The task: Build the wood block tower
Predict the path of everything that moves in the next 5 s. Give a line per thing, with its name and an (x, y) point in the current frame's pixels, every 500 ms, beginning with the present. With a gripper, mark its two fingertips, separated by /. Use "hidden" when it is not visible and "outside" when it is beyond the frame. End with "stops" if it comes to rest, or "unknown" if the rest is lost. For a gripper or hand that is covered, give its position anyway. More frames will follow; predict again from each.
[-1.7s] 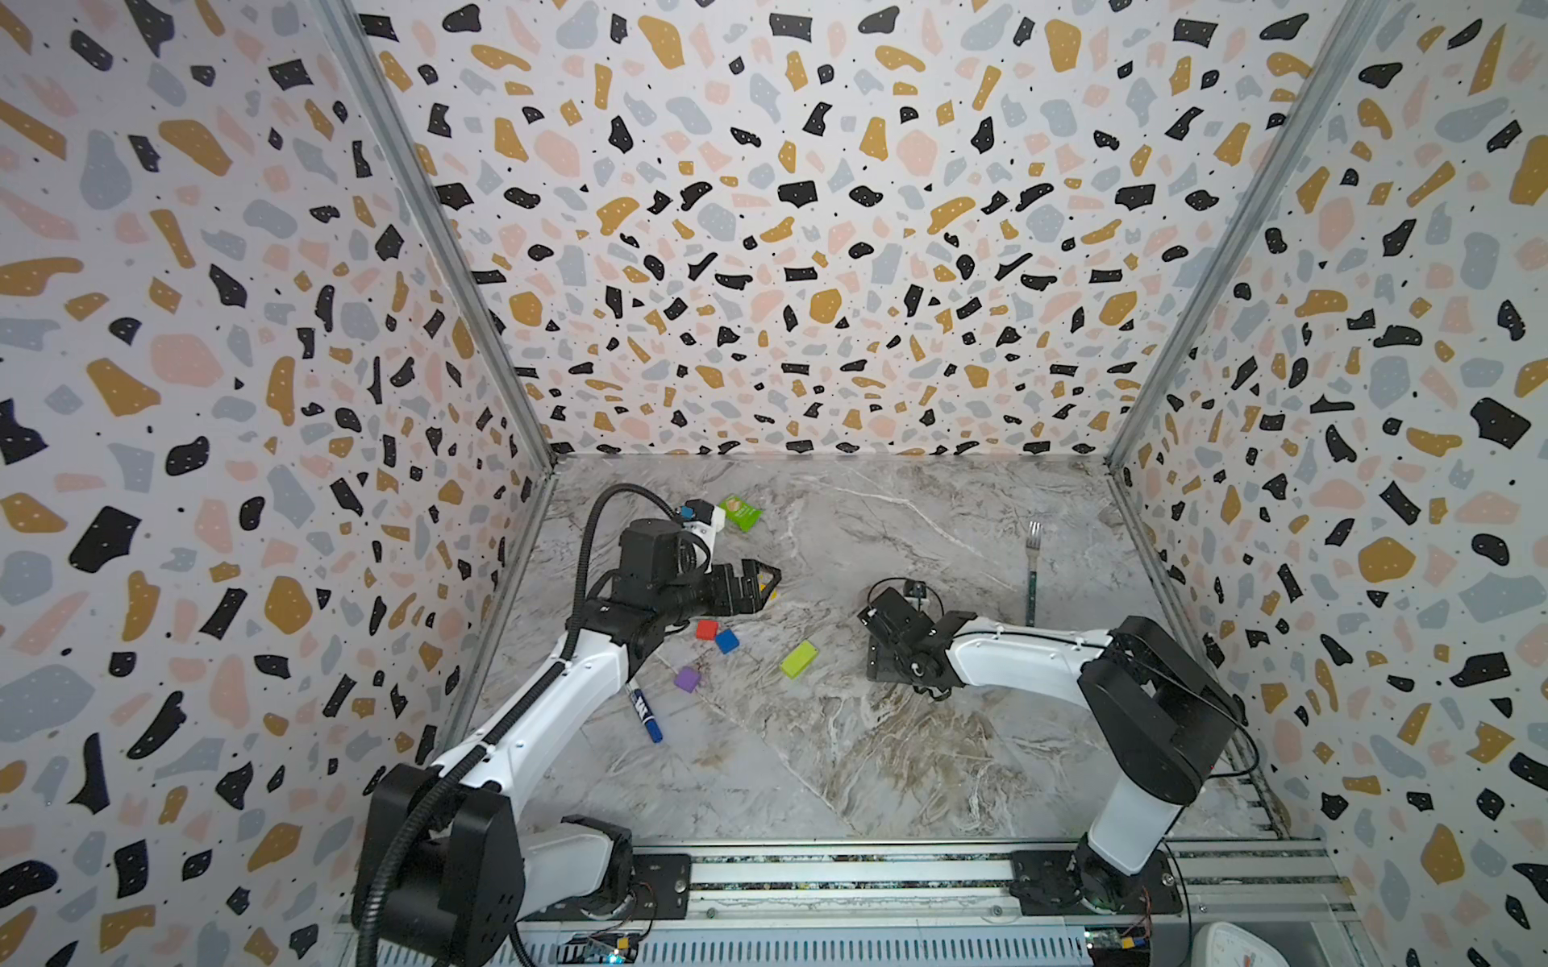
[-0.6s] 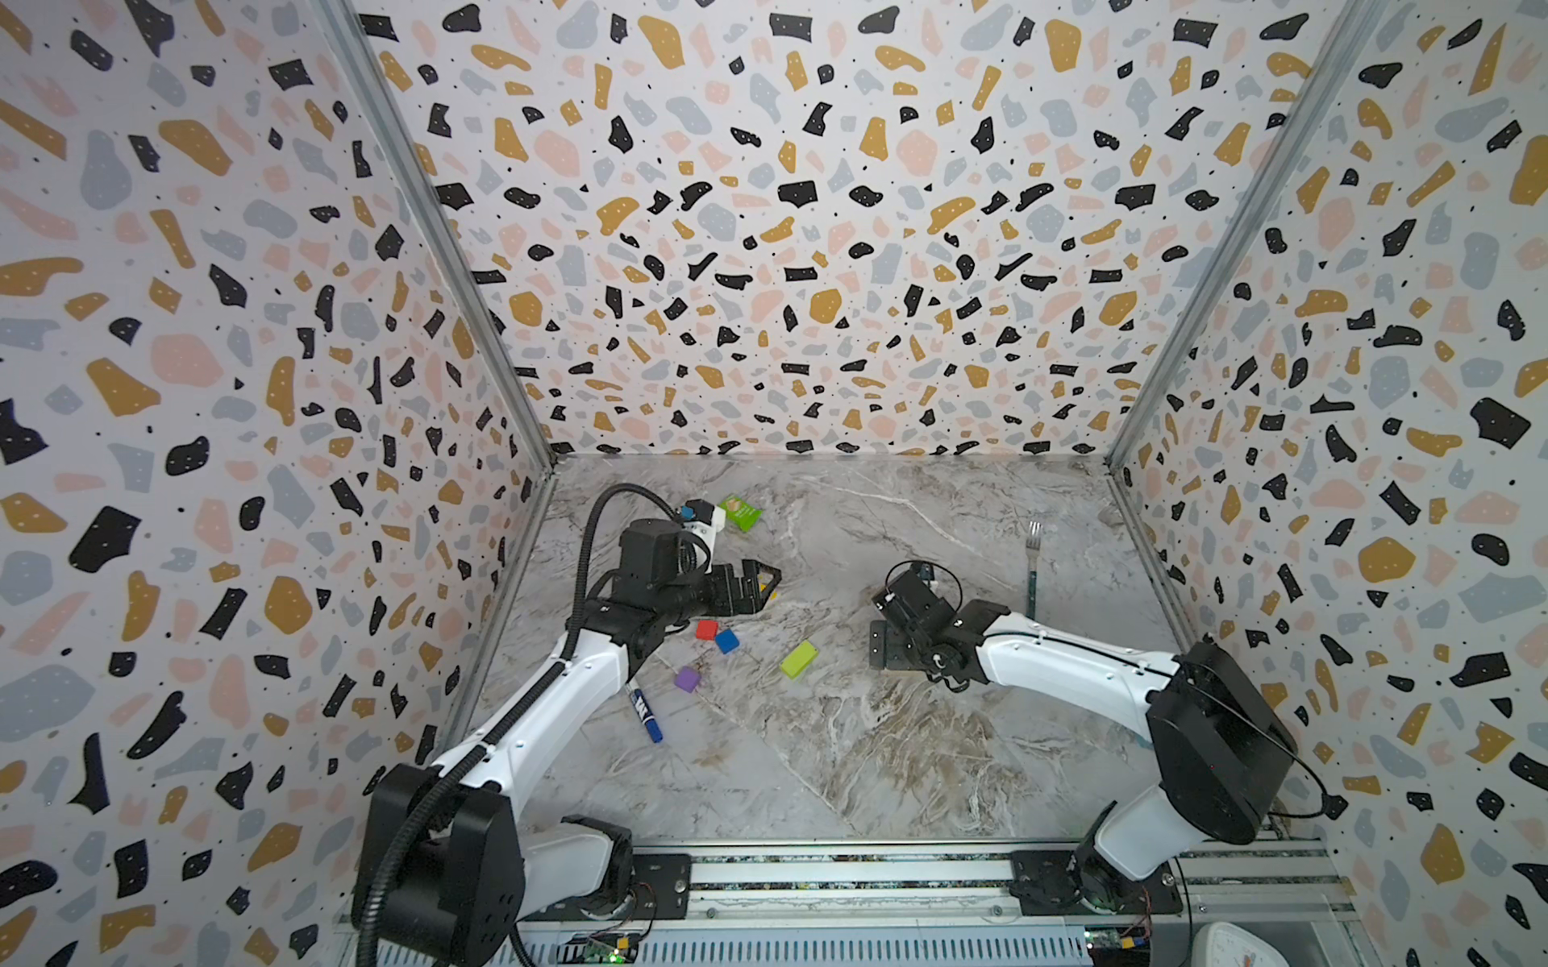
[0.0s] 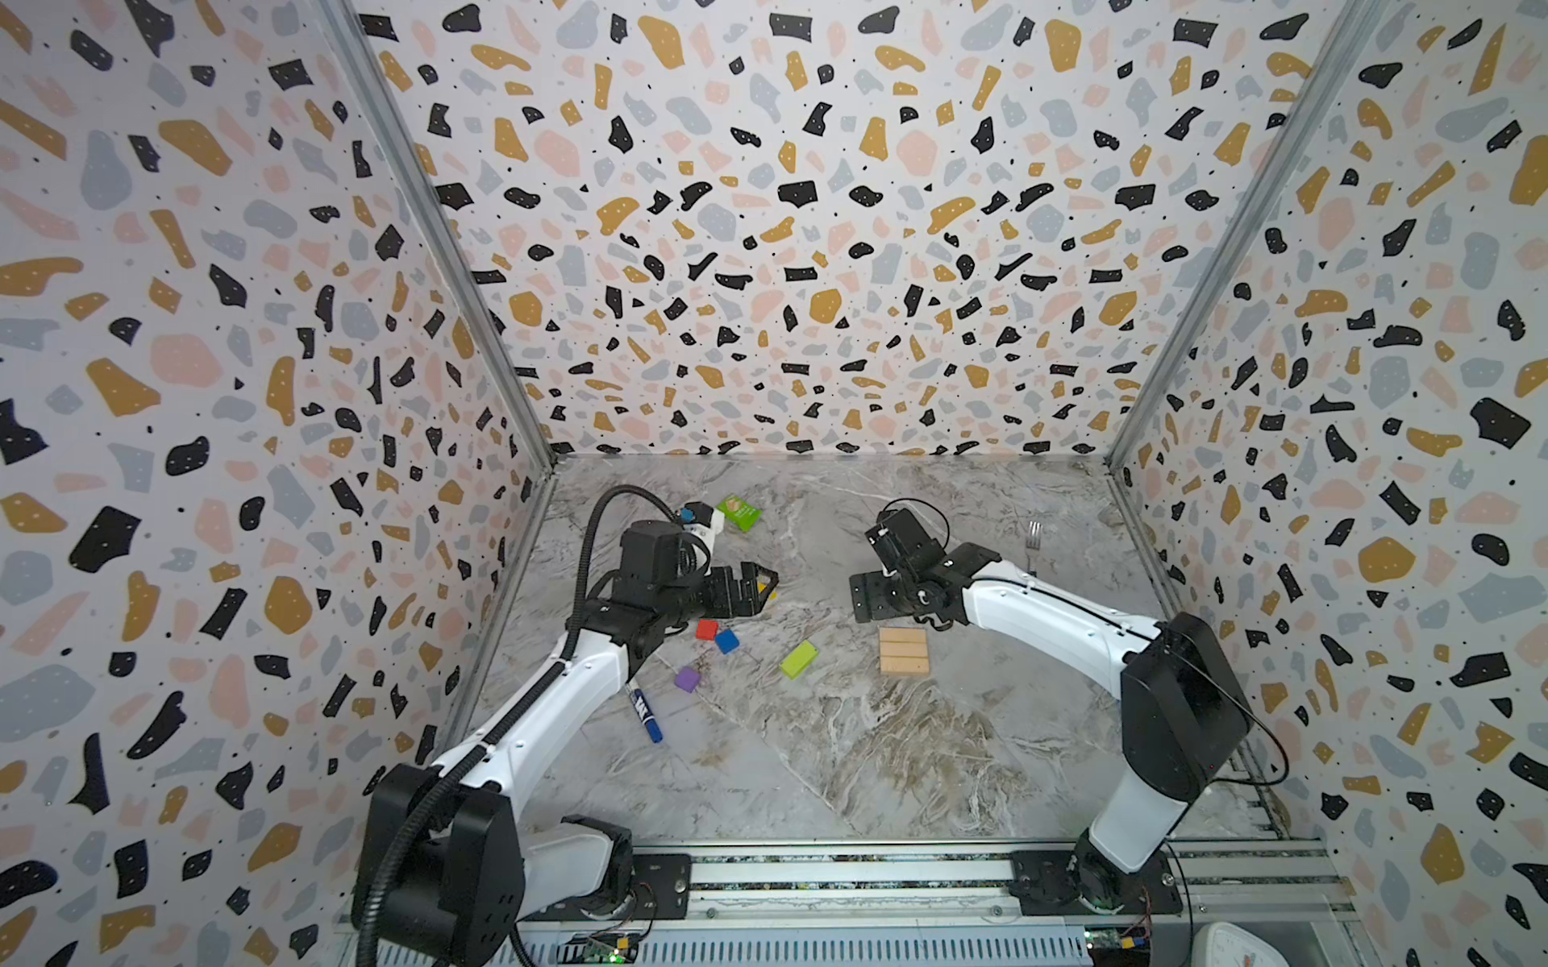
robot's right gripper: (856, 600)/(909, 592) (846, 604)/(896, 597) (860, 589)/(908, 596) (863, 605)/(909, 614) (860, 604)/(903, 613) (858, 595)/(893, 601) (868, 598)/(890, 599) (874, 599)/(892, 599) (873, 598)/(890, 597) (883, 587)/(901, 586) (904, 617)/(922, 616)

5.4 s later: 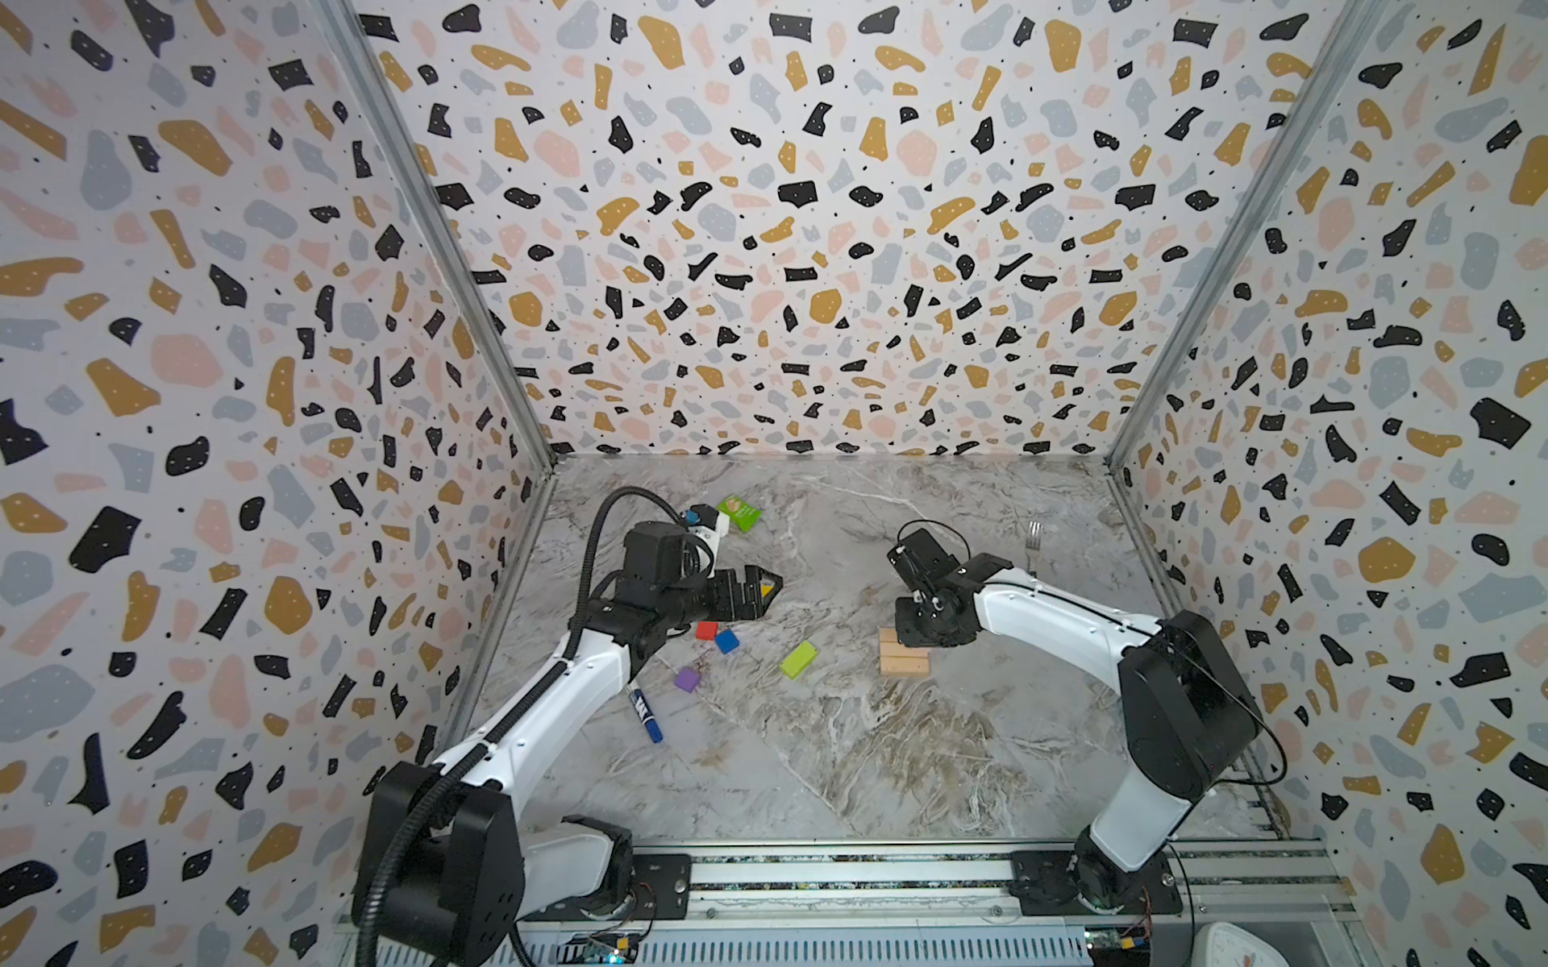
robot's left gripper: (732, 579)/(780, 580) (737, 582)/(785, 584) (738, 583)/(785, 584) (738, 583)/(785, 584) (738, 582)/(785, 584) (738, 582)/(785, 584) (738, 582)/(785, 584) (738, 582)/(785, 584) (738, 582)/(785, 584) (746, 606)/(795, 608) (782, 633)/(821, 645)
robot's right gripper: (909, 634)/(927, 634) (907, 640)/(926, 641) (907, 644)/(926, 645) (906, 645)/(925, 646) (905, 645)/(923, 646) (903, 646)/(921, 647) (903, 648)/(921, 648) (899, 648)/(925, 649) (898, 648)/(924, 649) (909, 611)/(943, 615) (927, 603)/(981, 608)

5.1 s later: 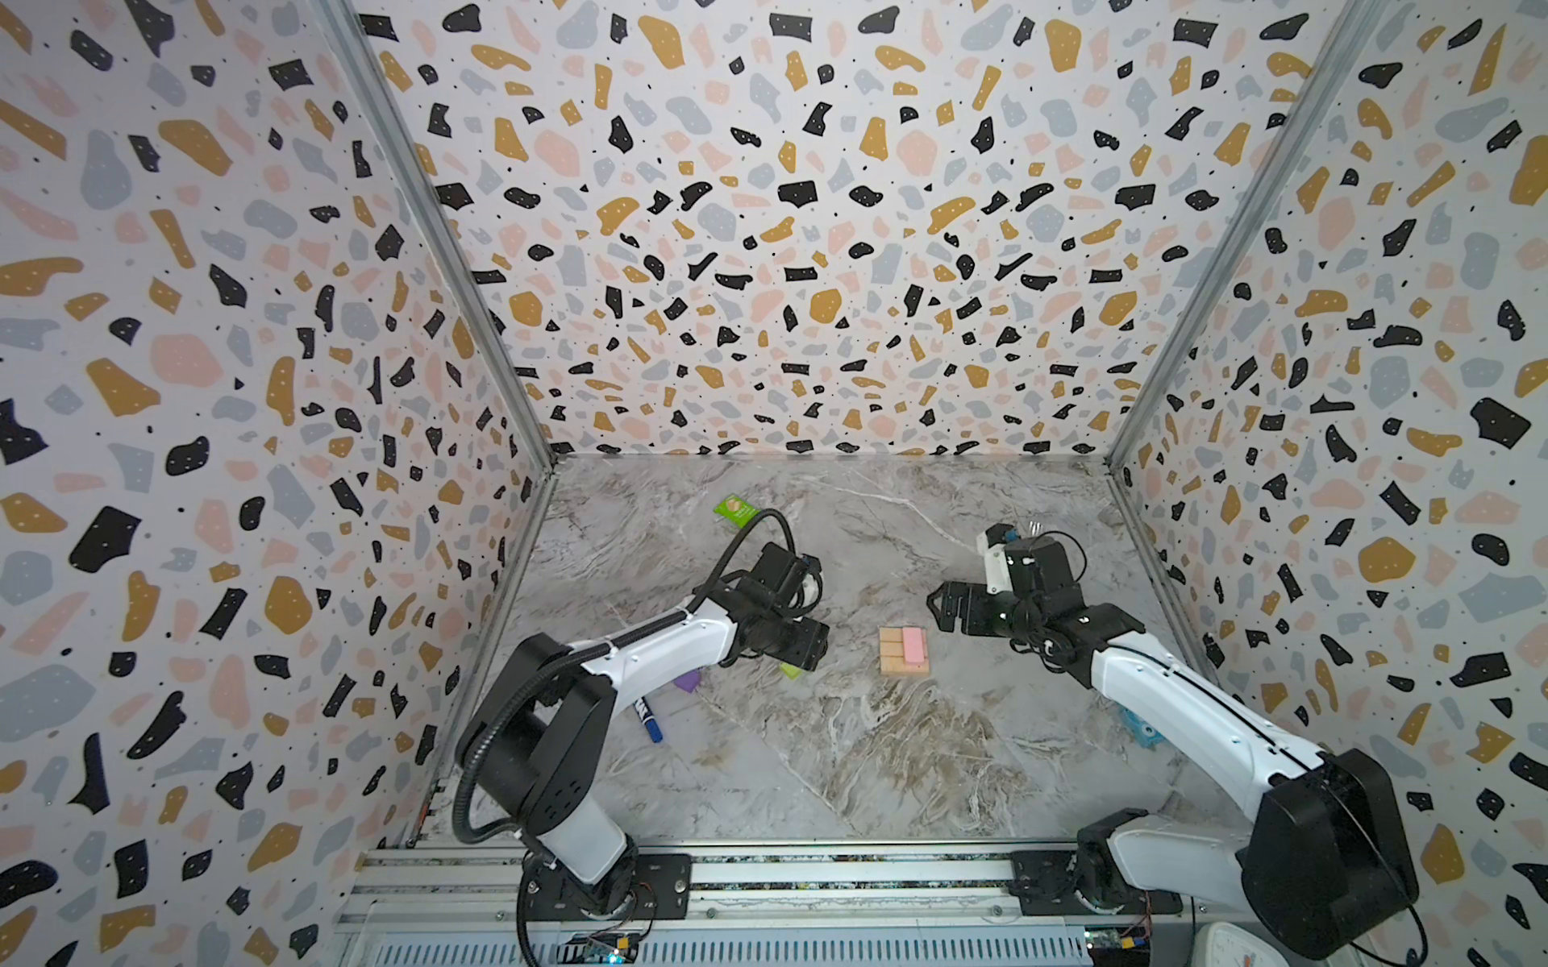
lime green rectangular block: (798, 658) (798, 658) (798, 658) (798, 658) (804, 661) (807, 662) (810, 662) (821, 657) (848, 647) (869, 643) (880, 641)
robot's left gripper: (789, 634)/(825, 647) (788, 641)/(817, 659) (789, 652)/(812, 667) (796, 657)/(811, 667) (804, 660)/(816, 667) (805, 657)/(826, 666) (808, 658)/(823, 665) (822, 656)/(835, 660) (847, 635)/(859, 636) (864, 632)/(876, 632) (874, 637)/(886, 636)
robot's right gripper: (928, 601)/(982, 605) (925, 614)/(970, 620) (926, 620)/(970, 628) (933, 630)/(978, 642) (936, 630)/(979, 644) (937, 630)/(979, 644) (937, 630)/(979, 644) (936, 631)/(978, 644) (936, 644)/(978, 657) stops

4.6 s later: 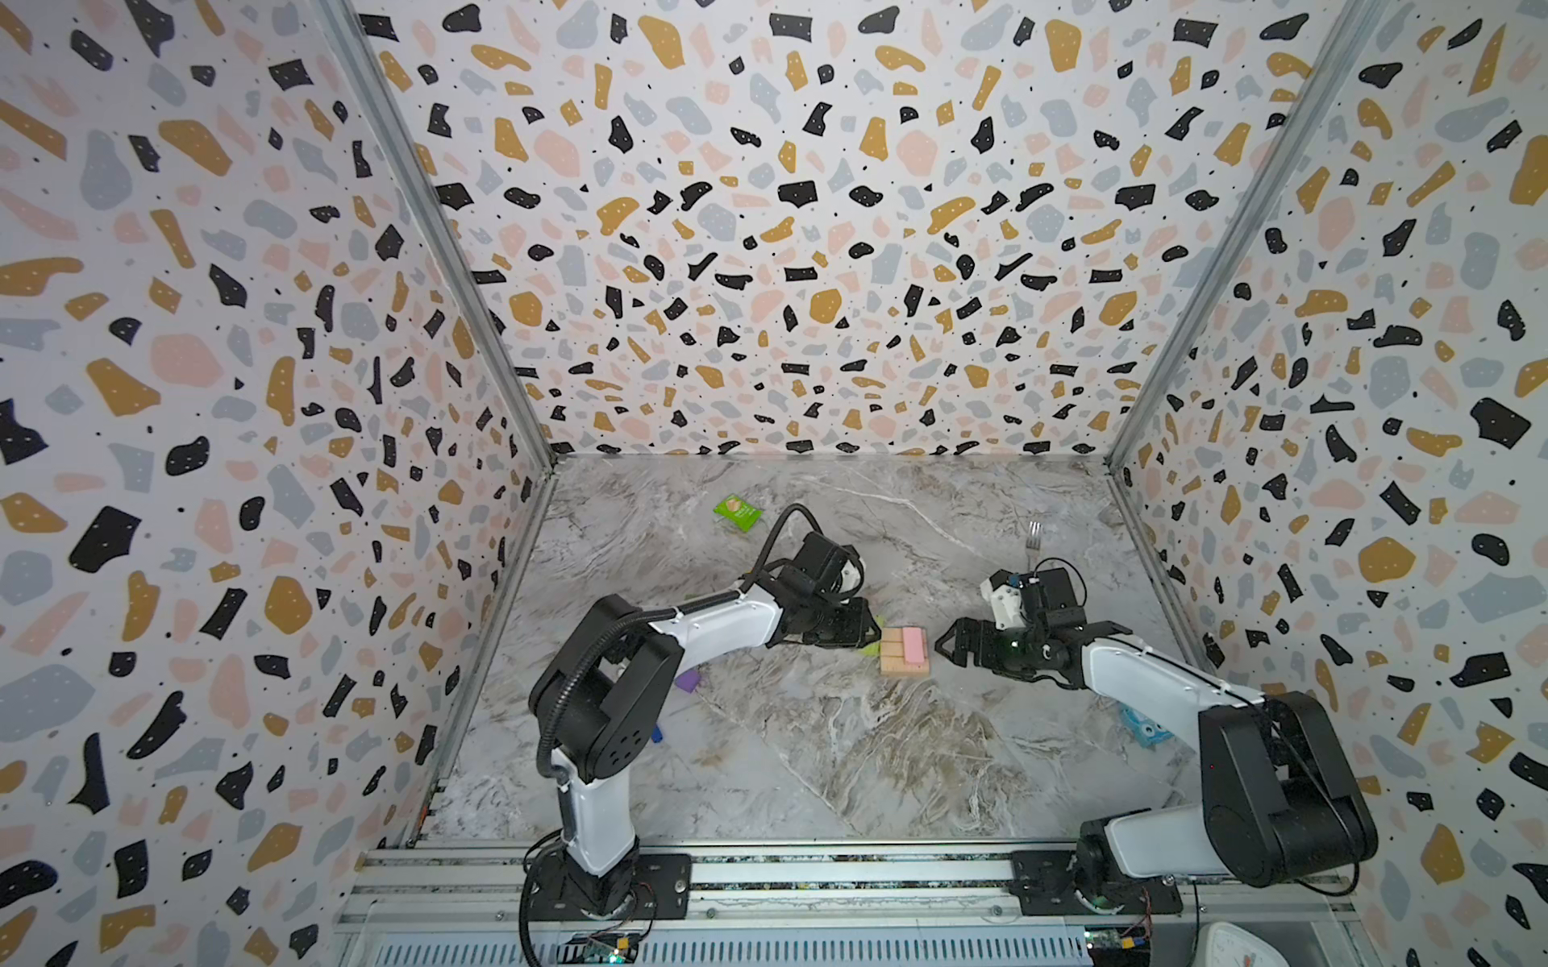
robot's left gripper: (865, 634)/(877, 634) (876, 635)/(888, 635) (883, 634)/(896, 633) (887, 634)/(901, 633) (885, 637)/(899, 635) (883, 642)/(898, 640) (883, 641)/(899, 639) (867, 641)/(888, 640) (832, 630)/(871, 632) stops

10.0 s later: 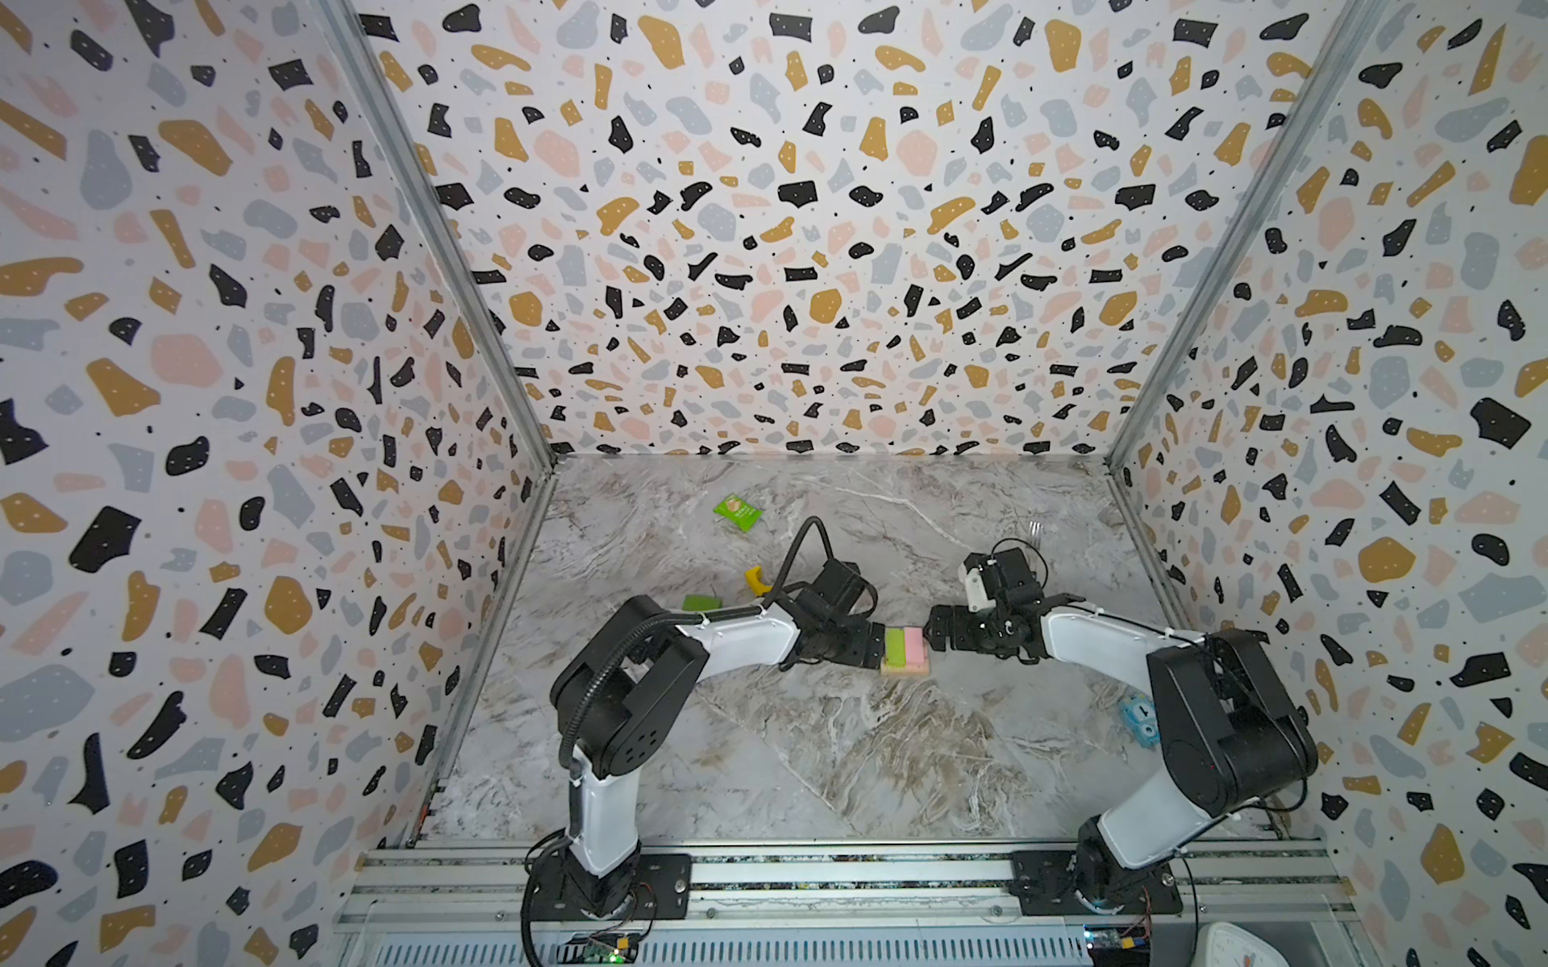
robot's left gripper: (834, 643)/(881, 649) (835, 644)/(882, 650) (835, 644)/(882, 650) (835, 644)/(882, 650) (836, 645)/(883, 652) (833, 645)/(881, 652) (812, 638)/(860, 643) (775, 582)/(827, 587) (704, 577)/(757, 574) (685, 584)/(733, 576) (682, 579)/(730, 571)
robot's right gripper: (924, 634)/(974, 638) (924, 634)/(974, 639) (923, 634)/(973, 639) (923, 635)/(973, 639) (923, 634)/(973, 638) (924, 634)/(974, 638) (929, 636)/(980, 640) (911, 606)/(965, 603) (858, 589)/(908, 576) (804, 600)/(837, 588) (752, 598)/(788, 579)

